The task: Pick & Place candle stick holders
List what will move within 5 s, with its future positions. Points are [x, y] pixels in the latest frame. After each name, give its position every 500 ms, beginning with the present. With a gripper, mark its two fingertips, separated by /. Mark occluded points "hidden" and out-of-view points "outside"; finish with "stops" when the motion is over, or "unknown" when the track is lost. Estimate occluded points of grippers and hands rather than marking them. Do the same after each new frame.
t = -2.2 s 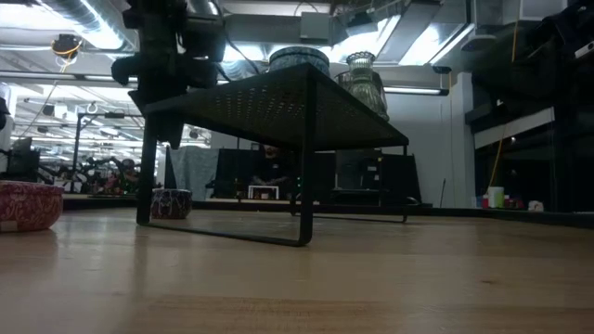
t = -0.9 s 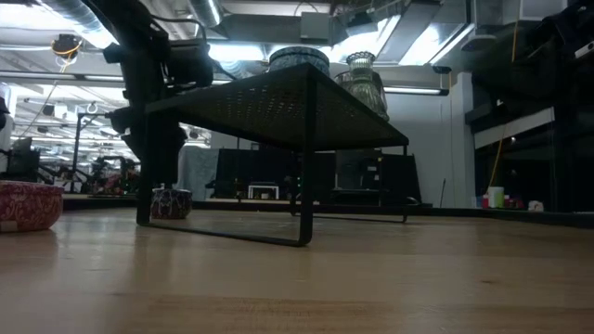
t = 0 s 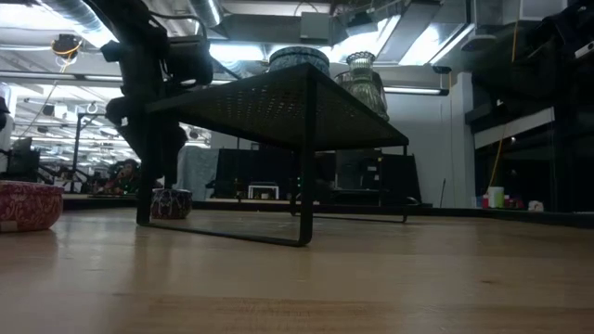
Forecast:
dark patterned candle tin: [171, 204] [171, 204] [171, 204] [171, 204] [171, 204] [171, 204] [168, 202] [161, 189] [164, 163] [175, 128] [190, 92]
robot's left gripper: [176, 183]/[160, 179] [180, 182]/[156, 180] [177, 189]/[149, 192] [189, 191]/[163, 195] [184, 203]/[159, 209] [182, 204]/[161, 208] [180, 201]/[160, 205] [170, 190]/[150, 194] [170, 168]/[153, 169] [185, 133]/[174, 130] [201, 103]/[194, 94]

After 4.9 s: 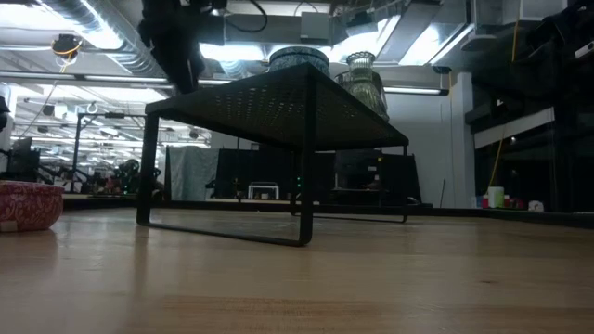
dark patterned candle tin: [188, 95] [195, 79] [201, 64] [207, 48] [213, 80] [214, 86] stops
robot's left gripper: [200, 107]/[192, 100] [204, 96]/[192, 84] [215, 61]/[196, 42] [223, 62]/[195, 39] [227, 94]/[204, 80] [226, 102]/[207, 87] [227, 104]/[204, 85] [222, 82]/[196, 64] [208, 86]/[190, 76] [199, 83]/[196, 81] [200, 91]/[200, 91]

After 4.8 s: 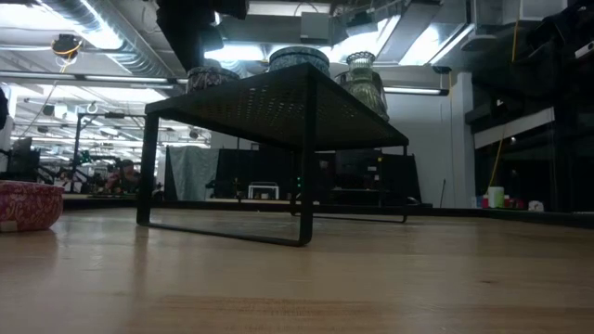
dark patterned candle tin: [213, 86] [224, 83] [236, 78] [241, 78] [245, 78] stops
robot's left gripper: [198, 84]/[198, 84] [210, 87]/[210, 86] [225, 79]/[225, 79] [206, 79]/[206, 79] [224, 71]/[224, 71] [226, 72]/[226, 72] [198, 60]/[198, 60] [149, 48]/[149, 48] [74, 67]/[73, 66] [40, 116]/outside [79, 140]/[5, 119]

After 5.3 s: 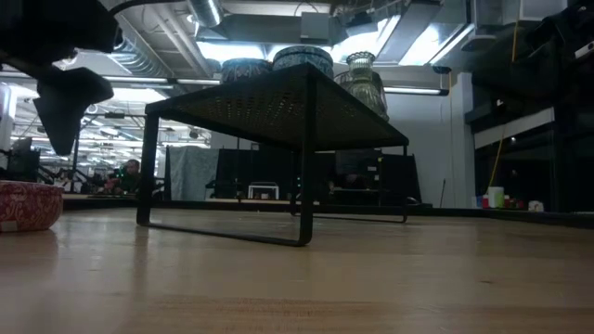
red patterned candle tin: [17, 206] [17, 206] [17, 206] [17, 206] [17, 206] [16, 206] [15, 206] [14, 188] [12, 128] [53, 75] [130, 64]
robot's left gripper: [65, 155]/outside [59, 175]/outside [55, 189]/outside [72, 185]/outside [63, 208]/outside [56, 211]/outside [48, 212]/outside [45, 203]/outside [37, 147]/outside [80, 100]/[23, 65] [147, 85]/[119, 58]

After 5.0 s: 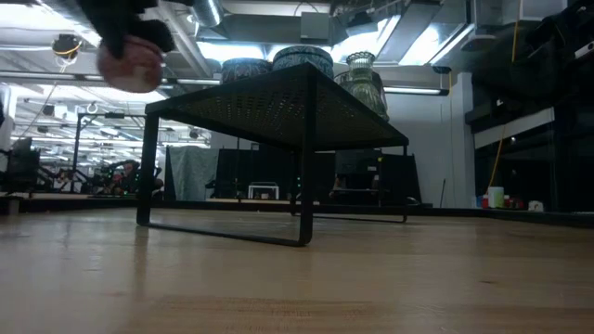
red patterned candle tin: [130, 64] [167, 82] [182, 84] [197, 87] [207, 87] [210, 89] stops
robot's left gripper: [147, 85]/[119, 58] [178, 97]/[163, 78] [209, 88]/[190, 70] [213, 105]/[192, 90] [222, 103]/[202, 89] [224, 105]/[203, 91] [217, 97]/[192, 83] [194, 91]/[170, 80] [178, 73]/[161, 61] [130, 97]/[123, 93] [127, 109]/[127, 109]

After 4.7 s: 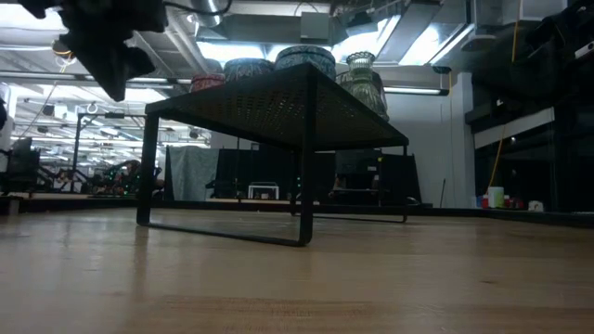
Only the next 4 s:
robot's left gripper: [122, 100]/[119, 98] [144, 107]/[143, 107] [146, 113]/[145, 112] [156, 109]/[155, 109] [148, 102]/[148, 102] [142, 87]/[142, 87] [147, 78]/[146, 78] [148, 89]/[148, 89] [148, 90]/[148, 89]

